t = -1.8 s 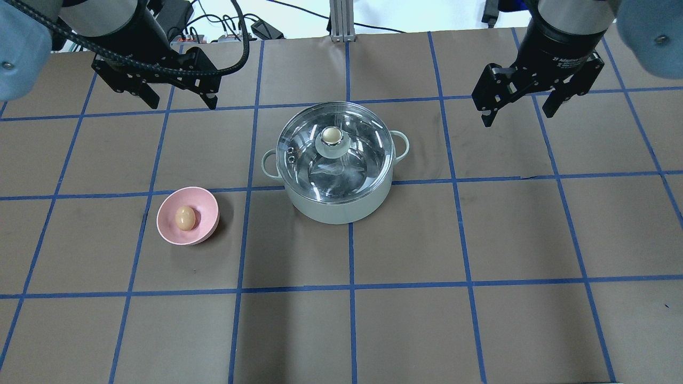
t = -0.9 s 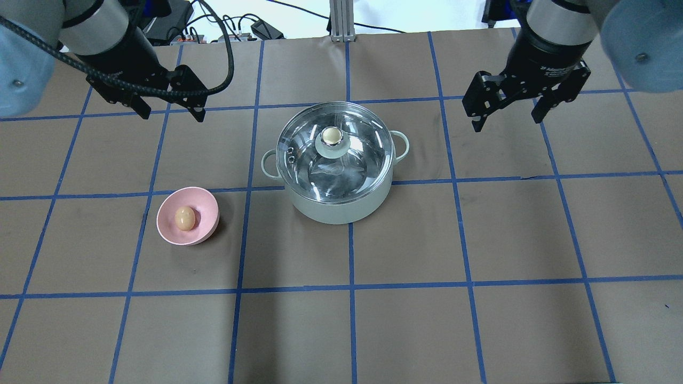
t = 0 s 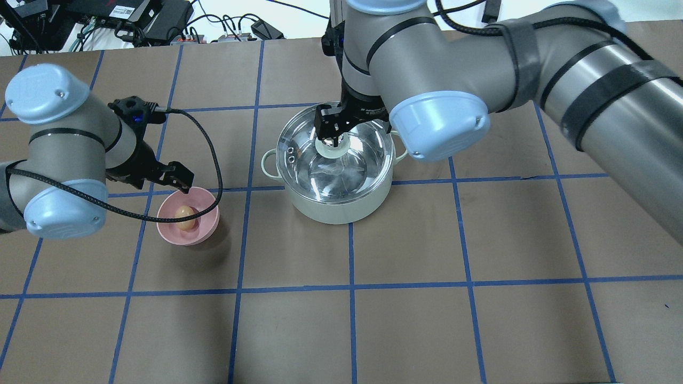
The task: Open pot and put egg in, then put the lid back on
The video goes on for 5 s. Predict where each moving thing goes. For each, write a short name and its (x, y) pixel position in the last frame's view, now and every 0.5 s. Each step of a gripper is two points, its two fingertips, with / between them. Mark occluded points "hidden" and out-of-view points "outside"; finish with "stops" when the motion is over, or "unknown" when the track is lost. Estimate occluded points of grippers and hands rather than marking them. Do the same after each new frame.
glass pot lid: (335, 153) (335, 153) (335, 153) (335, 153) (335, 153) (335, 151) (334, 148) (348, 137) (405, 110) (467, 95) (483, 96)
robot's left gripper: (145, 184)/(187, 188) (142, 208)/(183, 204) (159, 210)/(198, 203) (172, 210)/(211, 204) (173, 210)/(211, 206) (172, 209)/(210, 207) (172, 210)/(210, 208) (172, 211)/(210, 210) (173, 214)/(210, 212) (174, 217)/(211, 215) (177, 220)/(212, 217)
robot's right gripper: (334, 146)/(382, 135) (318, 145)/(362, 136) (316, 146)/(360, 137) (319, 152)/(359, 143) (321, 151)/(356, 143) (321, 150)/(353, 142) (325, 145)/(347, 139) (329, 134)/(354, 128) (400, 99)/(425, 93) (478, 86)/(504, 80) (498, 85)/(525, 78)

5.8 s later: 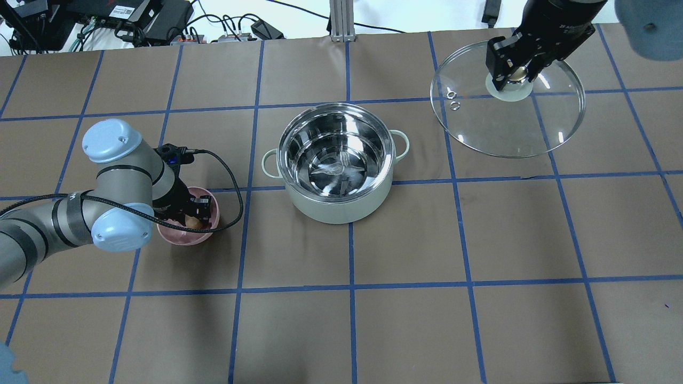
brown egg: (193, 221) (188, 218) (181, 214) (179, 183) (220, 135) (283, 126) (332, 140) (338, 144) (341, 154) (344, 157) (347, 157)
robot's left gripper: (188, 222)/(206, 221) (188, 223)/(207, 222) (179, 216)/(199, 215) (163, 199)/(184, 198) (192, 142)/(216, 139) (272, 124)/(295, 119) (321, 145)/(341, 140) (328, 148)/(348, 143) (329, 156)/(349, 153) (335, 160)/(354, 157) (338, 161)/(358, 159)

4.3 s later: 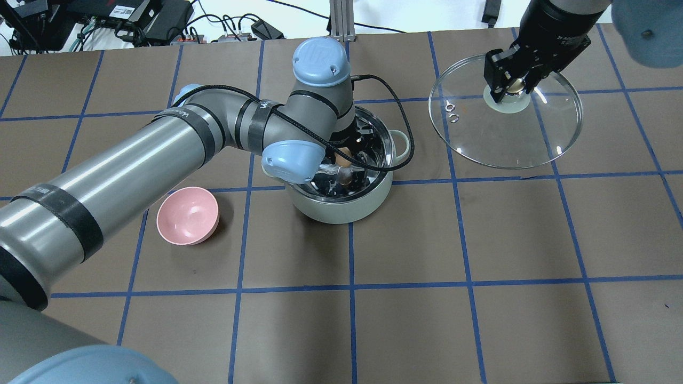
brown egg: (343, 156) (347, 158) (347, 156) (343, 155) (336, 162) (334, 164) (333, 165) (332, 167) (330, 166) (329, 164) (313, 160)
robot's left gripper: (333, 159)/(352, 156) (337, 161)/(357, 158) (339, 159)/(359, 157) (333, 158)/(353, 156) (325, 162)/(344, 161) (325, 165)/(344, 163) (325, 166)/(344, 164) (324, 168)/(345, 166) (320, 167)/(349, 165) (316, 164)/(352, 161) (307, 156)/(348, 153)

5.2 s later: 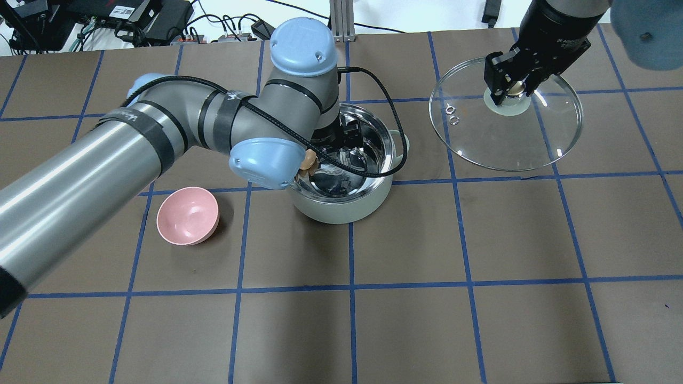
glass pot lid: (506, 113) (506, 113) (506, 115) (503, 118) (467, 119) (411, 117) (373, 119) (355, 131) (345, 144) (343, 147) (341, 151)
robot's left gripper: (300, 157)/(344, 153) (277, 166)/(329, 162) (268, 171)/(323, 168) (236, 150)/(289, 150) (187, 136)/(240, 134) (180, 136)/(232, 136) (182, 142)/(234, 142) stops
robot's right gripper: (499, 104)/(527, 97) (499, 104)/(527, 97) (499, 106)/(527, 98) (497, 109)/(525, 102) (456, 114)/(481, 105) (396, 111)/(419, 100) (357, 119)/(379, 107) (343, 135)/(363, 124) (338, 142)/(358, 131) (332, 149)/(351, 138) (330, 150)/(349, 139)

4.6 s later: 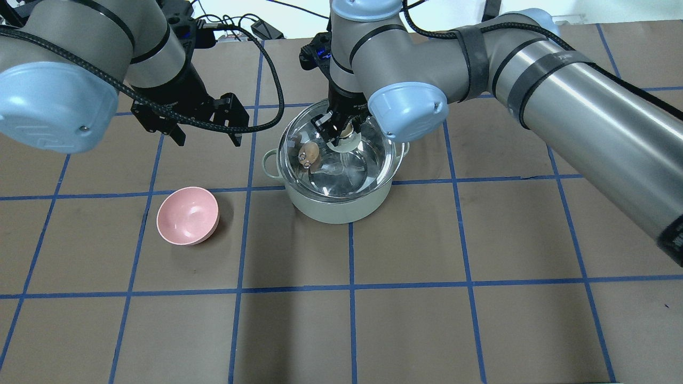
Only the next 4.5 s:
robot's left gripper: (187, 142)/(238, 142) (187, 141)/(238, 141) (187, 141)/(238, 141) (188, 141)/(239, 141) (187, 141)/(238, 141) (186, 126)/(237, 126) (185, 127)/(237, 127) (184, 126)/(236, 126) (183, 129)/(235, 128) (179, 131)/(232, 130)
robot's right gripper: (331, 149)/(350, 138) (330, 151)/(349, 139) (333, 155)/(351, 143) (329, 147)/(347, 135) (329, 150)/(348, 138) (331, 151)/(349, 139) (330, 149)/(351, 136) (346, 146)/(385, 122) (459, 122)/(509, 103) (499, 120)/(553, 105)

